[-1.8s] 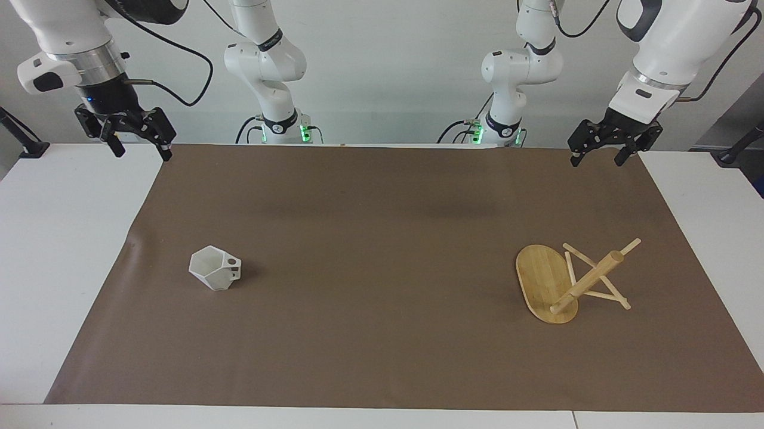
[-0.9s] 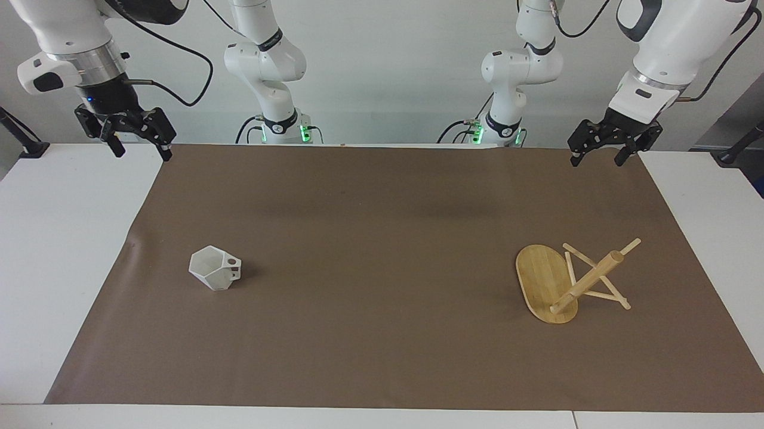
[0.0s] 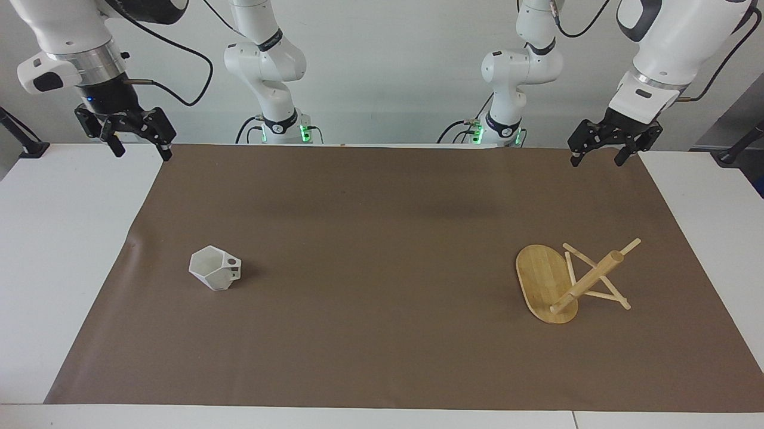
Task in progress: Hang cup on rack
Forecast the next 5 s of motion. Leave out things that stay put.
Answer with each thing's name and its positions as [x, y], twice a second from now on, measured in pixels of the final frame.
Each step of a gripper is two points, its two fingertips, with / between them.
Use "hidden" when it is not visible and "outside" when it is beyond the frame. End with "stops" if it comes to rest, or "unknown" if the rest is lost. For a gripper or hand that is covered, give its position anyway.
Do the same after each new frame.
robot's right gripper: [122, 154]/[166, 158] [122, 154]/[166, 158] [122, 154]/[166, 158] [122, 154]/[166, 158] [129, 163]/[171, 166] [147, 191]/[188, 194] [167, 234]/[204, 237] [170, 247]/[207, 250] [175, 258]/[211, 261] stops

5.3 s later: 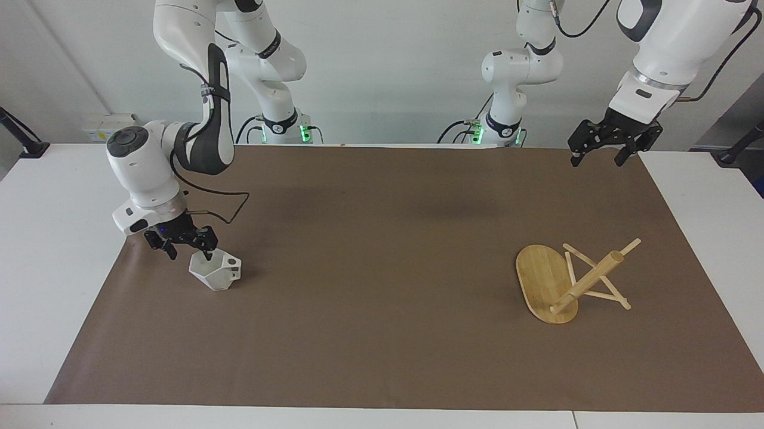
white hexagonal cup: [215, 268] [215, 268] [215, 268] [215, 264] [208, 252] [200, 226] [216, 201] [288, 170] [368, 142] [409, 135] [438, 133]
robot's left gripper: [576, 163]/[618, 162] [576, 163]/[618, 162] [576, 163]/[618, 162] [574, 163]/[615, 162] [556, 160]/[596, 159] [535, 160]/[566, 151] [496, 157]/[513, 141] [486, 176]/[479, 149] [483, 188]/[468, 156] [454, 183]/[445, 150] [449, 172]/[444, 138]
robot's right gripper: [176, 258]/[209, 258] [186, 260]/[201, 260] [192, 260]/[195, 260] [193, 258]/[195, 258] [185, 245]/[188, 245] [173, 213]/[176, 214] [216, 183]/[218, 182] [285, 159]/[288, 158] [359, 135]/[361, 134] [400, 124]/[403, 123] [413, 132]/[416, 131]

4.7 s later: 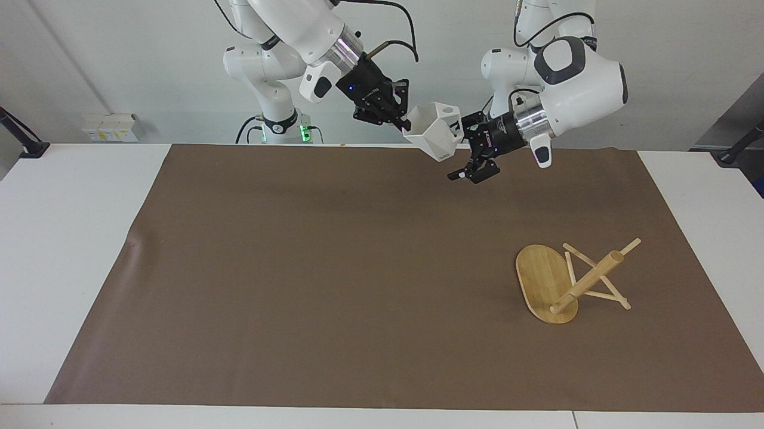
white hexagonal cup: [434, 131] [441, 135] [442, 134] [443, 133] [443, 133] [443, 133] [443, 134] [443, 135] [443, 135] [446, 138] [456, 151]
robot's left gripper: [450, 177]/[443, 144] [458, 176]/[451, 142] [475, 183]/[463, 149] [473, 182]/[461, 147] [471, 178]/[463, 145] [466, 171]/[461, 138] [457, 171]/[451, 138] [451, 168]/[445, 135] [447, 163]/[444, 139] [449, 163]/[444, 137] [470, 177]/[461, 151]

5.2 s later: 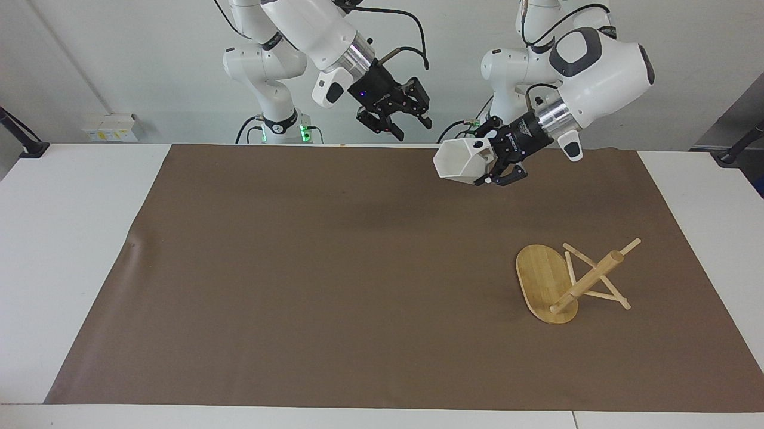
white hexagonal cup: [463, 160] [485, 198] [510, 229] [520, 242] [533, 251] [541, 257] [545, 261] [557, 265] [563, 267] [564, 273] [568, 274]
robot's left gripper: [475, 182]/[464, 157] [498, 214]/[480, 192] [525, 241]/[503, 221] [535, 252]/[511, 234] [546, 258]/[520, 243] [552, 263]/[525, 249] [556, 266]/[528, 253] [566, 267]/[538, 256] [569, 268]/[541, 258] [578, 268]/[540, 255] [590, 264]/[551, 249]
robot's right gripper: [405, 137]/[428, 127] [396, 138]/[431, 122] [389, 142]/[424, 127] [354, 162]/[391, 148] [301, 183]/[339, 167] [252, 195]/[293, 179] [212, 192]/[253, 173] [178, 191]/[219, 170] [139, 185]/[185, 169] [125, 182]/[175, 171] [131, 177]/[179, 176]

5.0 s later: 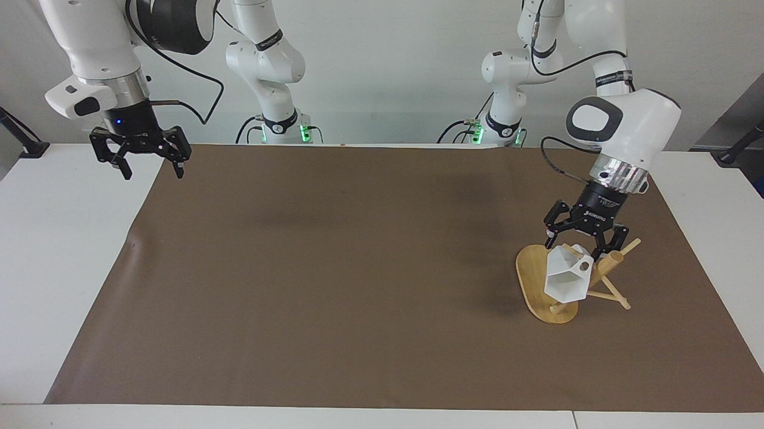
robot's left gripper: [589, 265]/[549, 250] [621, 239]/[576, 221] [640, 210]/[597, 187] [634, 196]/[620, 171] [605, 180]/[633, 170] [602, 161]/[642, 156] [583, 153]/[624, 151] [585, 148]/[627, 147] [573, 147]/[616, 148] stops
robot's right gripper: [131, 177]/[179, 176] [150, 172]/[192, 175] [150, 171]/[191, 174] [149, 171]/[191, 173] [148, 171]/[190, 173] [149, 171]/[191, 173] [150, 170]/[191, 172] [149, 170]/[191, 172] [150, 170]/[192, 172] [152, 171]/[194, 172] [158, 171]/[200, 172]

